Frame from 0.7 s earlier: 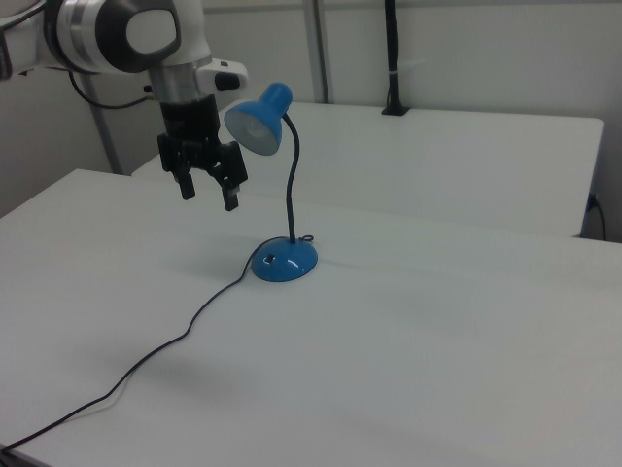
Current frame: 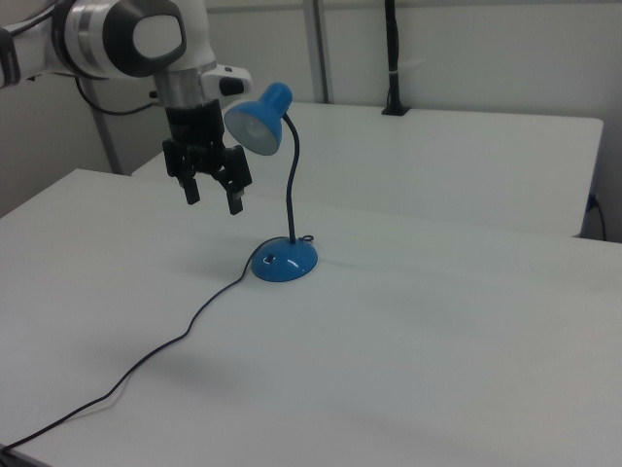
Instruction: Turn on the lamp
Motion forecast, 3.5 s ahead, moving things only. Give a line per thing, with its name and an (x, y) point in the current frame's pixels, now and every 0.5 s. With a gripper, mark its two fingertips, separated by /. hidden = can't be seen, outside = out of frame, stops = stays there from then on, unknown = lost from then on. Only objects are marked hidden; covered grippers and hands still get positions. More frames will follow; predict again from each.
robot gripper: (193, 202)/(236, 213) (219, 211)/(240, 216) (240, 221)/(245, 222) (247, 233)/(253, 234) (255, 245)/(260, 246) (261, 253)/(266, 254) (265, 258)/(270, 259) (269, 257)/(274, 258)

